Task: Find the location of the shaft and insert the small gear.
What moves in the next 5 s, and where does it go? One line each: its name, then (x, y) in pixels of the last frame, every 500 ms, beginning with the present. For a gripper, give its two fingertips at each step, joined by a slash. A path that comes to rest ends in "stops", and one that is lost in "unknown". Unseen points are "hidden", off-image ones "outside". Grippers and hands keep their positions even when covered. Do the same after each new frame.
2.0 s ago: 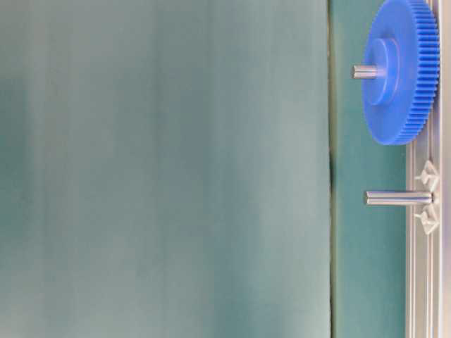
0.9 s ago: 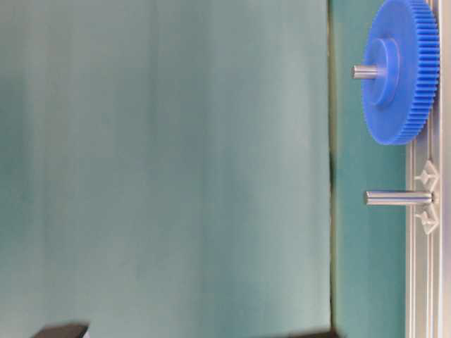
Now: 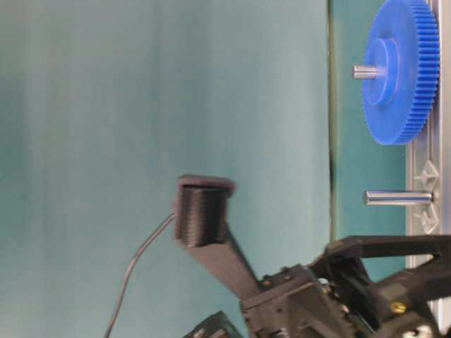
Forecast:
small blue gear: hidden hidden hidden hidden hidden (365, 245) (357, 222) (362, 201) (367, 188) (363, 189) (363, 194)
black robot gripper: outside outside outside outside outside (354, 256)/(338, 232) (352, 230)/(338, 213) (360, 207)/(346, 193) (366, 193)/(352, 179) (361, 194)/(348, 180) (361, 200)/(349, 185)

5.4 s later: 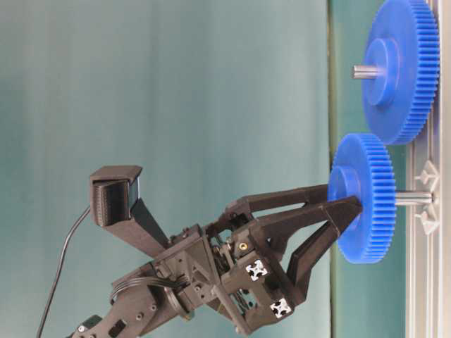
small blue gear: (363, 198) (362, 199) (362, 199) (362, 199) (362, 198) (362, 198) (362, 198) (362, 198) (370, 198) (392, 198) (414, 198)
black robot gripper: (362, 204)/(350, 189) (360, 205)/(350, 190) (359, 204)/(349, 191) (359, 213)/(349, 199) (349, 208)/(342, 201) (339, 204)/(335, 202) (304, 198)/(290, 195) (310, 201)/(289, 196) (340, 204)/(316, 199) (307, 188)/(288, 185) (274, 172)/(260, 171)

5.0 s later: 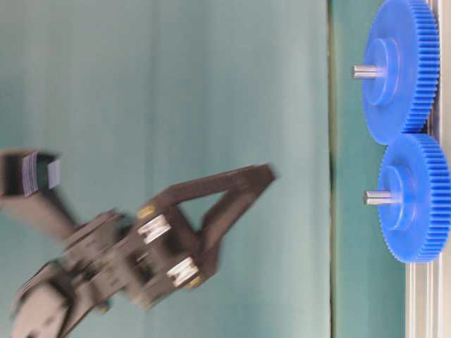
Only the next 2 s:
black robot gripper: (273, 172)/(259, 170) (223, 256)/(218, 236) (210, 301)/(208, 275) (210, 308)/(208, 282) (212, 309)/(210, 282)

